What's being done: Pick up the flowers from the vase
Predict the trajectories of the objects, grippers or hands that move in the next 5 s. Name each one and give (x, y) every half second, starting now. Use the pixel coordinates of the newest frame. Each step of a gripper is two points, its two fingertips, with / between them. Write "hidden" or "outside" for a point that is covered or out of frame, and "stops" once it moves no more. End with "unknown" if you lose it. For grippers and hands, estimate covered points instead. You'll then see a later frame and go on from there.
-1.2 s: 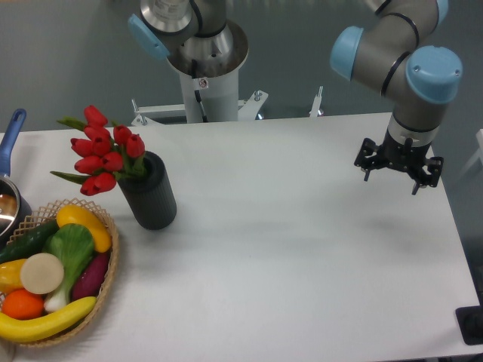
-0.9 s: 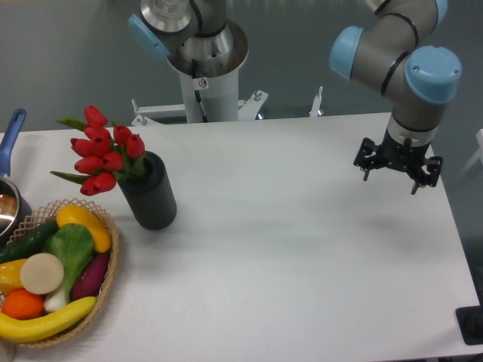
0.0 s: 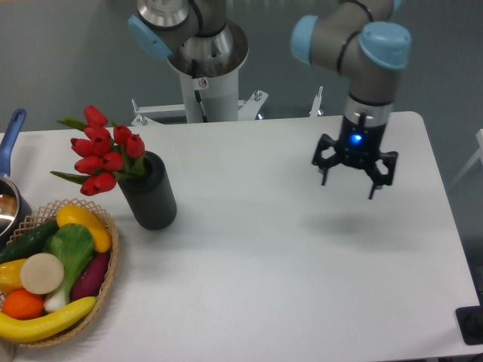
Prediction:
red tulip bouquet: (108, 155) (108, 155) (108, 155) (108, 155) (108, 155) (108, 155) (109, 158) (111, 161) (109, 154) (107, 138) (101, 107)
gripper: (372, 194)/(329, 183) (320, 204)/(277, 186) (261, 184)/(220, 159) (189, 165)/(156, 137) (159, 162)/(131, 132) (148, 175)/(122, 143) (126, 173)/(122, 168) (129, 169)/(129, 169) (124, 158)/(124, 158) (121, 146)/(121, 146) (111, 122)/(111, 122)

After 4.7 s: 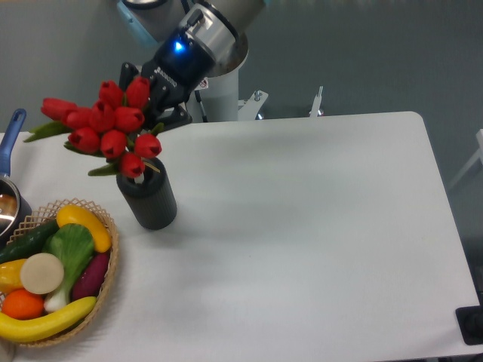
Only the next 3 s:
red tulip bouquet: (106, 128) (97, 90) (176, 94) (300, 137) (375, 185) (376, 211) (362, 231)
gripper: (120, 140)/(120, 140) (107, 104)/(107, 104) (166, 103)/(166, 103) (292, 141)/(292, 141) (364, 180)/(364, 180) (379, 195)/(379, 195) (361, 205)/(361, 205)

